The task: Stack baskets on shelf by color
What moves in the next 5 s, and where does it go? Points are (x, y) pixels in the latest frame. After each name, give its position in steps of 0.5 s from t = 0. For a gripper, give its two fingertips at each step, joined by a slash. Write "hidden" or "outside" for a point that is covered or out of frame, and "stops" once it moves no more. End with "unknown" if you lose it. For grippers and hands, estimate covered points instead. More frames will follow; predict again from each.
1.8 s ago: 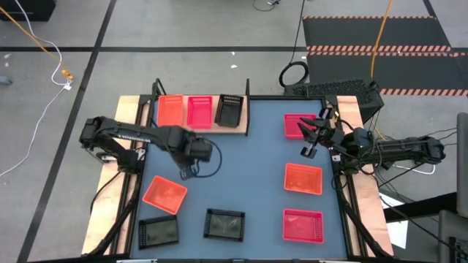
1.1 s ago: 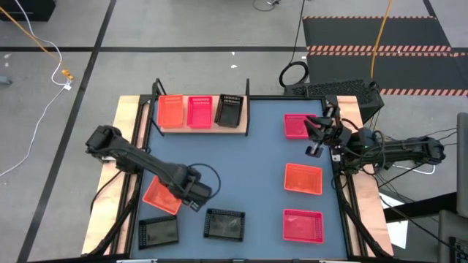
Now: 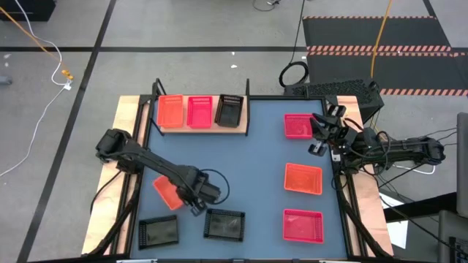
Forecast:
orange basket: (172, 190) (190, 172) (196, 124) (173, 97) (169, 97) (171, 102) (174, 107) (174, 107) (174, 107) (172, 100) (171, 96)
robot's left gripper: (186, 198)/(187, 199) (185, 178)/(185, 178) (191, 131)/(191, 131) (176, 102)/(176, 102) (164, 105)/(164, 105) (162, 108)/(162, 108) (179, 103)/(179, 103) (181, 93)/(189, 97) (184, 96)/(188, 98) (187, 85)/(187, 86) (178, 104)/(178, 104)

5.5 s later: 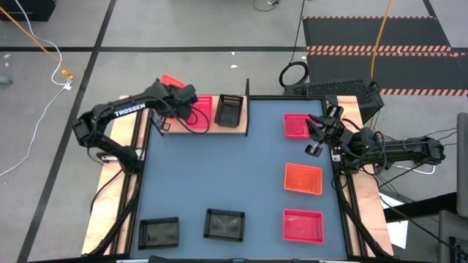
orange basket: (170, 91) (172, 100) (174, 107) stops
robot's left gripper: (170, 109)/(170, 110) (178, 114)/(177, 116) (179, 116)/(179, 119) (178, 114)/(178, 124) (179, 120)/(179, 127) (252, 150)/(250, 159) (272, 193)/(268, 196) (285, 216)/(281, 218) (290, 222)/(285, 223) (294, 223)/(289, 225) (295, 218)/(290, 220)
robot's right gripper: (305, 119)/(307, 115) (305, 119)/(307, 115) (305, 119)/(307, 115) (305, 119)/(307, 116) (305, 119)/(307, 116) (285, 129)/(286, 125) (282, 129)/(283, 126) (279, 133)/(280, 130) (279, 133)/(280, 130) (279, 135)/(280, 132) (278, 143)/(279, 139)

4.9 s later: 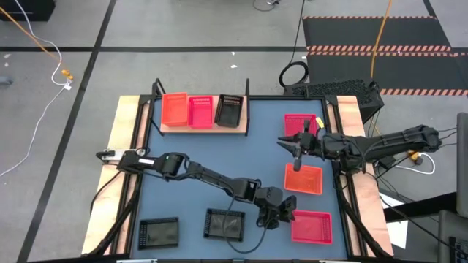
pink basket: (312, 227) (312, 228) (309, 228) (305, 220) (292, 196) (261, 167) (223, 124) (203, 103) (200, 105) (200, 107) (201, 110)
orange basket: (303, 179) (303, 179) (303, 179) (303, 179) (301, 173) (296, 159) (294, 153) stops
robot's left gripper: (295, 220)/(290, 221) (295, 222)/(290, 224) (292, 220)/(288, 222) (289, 220)/(289, 220) (282, 203)/(282, 203) (255, 179)/(255, 180) (216, 138)/(216, 138) (200, 115)/(200, 115) (195, 115)/(195, 115) (200, 119)/(200, 120) (195, 115)/(196, 123)
robot's right gripper: (278, 142)/(279, 139) (279, 143)/(280, 139) (280, 142)/(281, 138) (282, 140)/(283, 137) (288, 136)/(289, 133) (294, 132)/(295, 128) stops

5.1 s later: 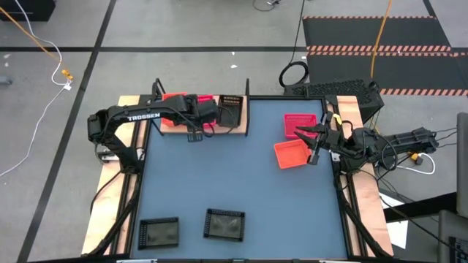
black basket: (224, 225) (224, 225) (224, 225) (224, 225) (224, 225) (224, 225) (224, 225) (224, 225) (224, 225) (232, 220) (244, 188)
robot's left gripper: (196, 115)/(197, 123) (228, 123)/(228, 130) (233, 122)/(234, 128) (236, 111)/(236, 117) (233, 114)/(233, 120) (236, 123)/(236, 129) (231, 130)/(231, 137) (216, 205)/(210, 210) (209, 214)/(202, 216) (213, 214)/(210, 215) (224, 200)/(224, 200)

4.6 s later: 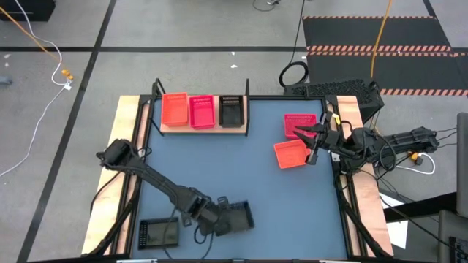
black basket: (233, 218) (246, 180) (238, 114) (232, 96) (233, 104) (231, 109) stops
robot's left gripper: (213, 215)/(212, 215) (228, 187)/(228, 187) (224, 117)/(224, 117) (226, 113)/(226, 114) (224, 119)/(224, 120) (224, 118)/(225, 123) (216, 135)/(218, 144) (175, 195)/(178, 203) (184, 220)/(191, 223) (176, 223)/(183, 225) (190, 214)/(196, 218)

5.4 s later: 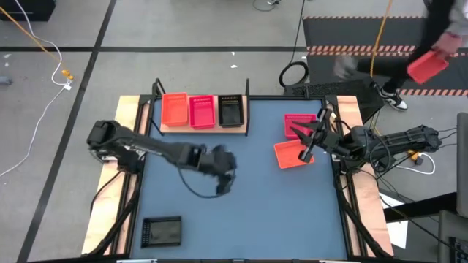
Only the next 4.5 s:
orange basket: (294, 153) (294, 153) (294, 153) (294, 153) (291, 153) (284, 155) (224, 126) (181, 104) (174, 103) (175, 105)
robot's left gripper: (235, 171)/(236, 178) (269, 156)/(267, 163) (281, 156)/(277, 162) (278, 148)/(275, 154) (279, 155)/(276, 161) (274, 167)/(274, 168) (225, 150)/(225, 150) (178, 120)/(178, 120) (171, 118)/(171, 118) (173, 120)/(173, 121)
robot's right gripper: (291, 126)/(293, 122) (285, 132)/(287, 128) stops

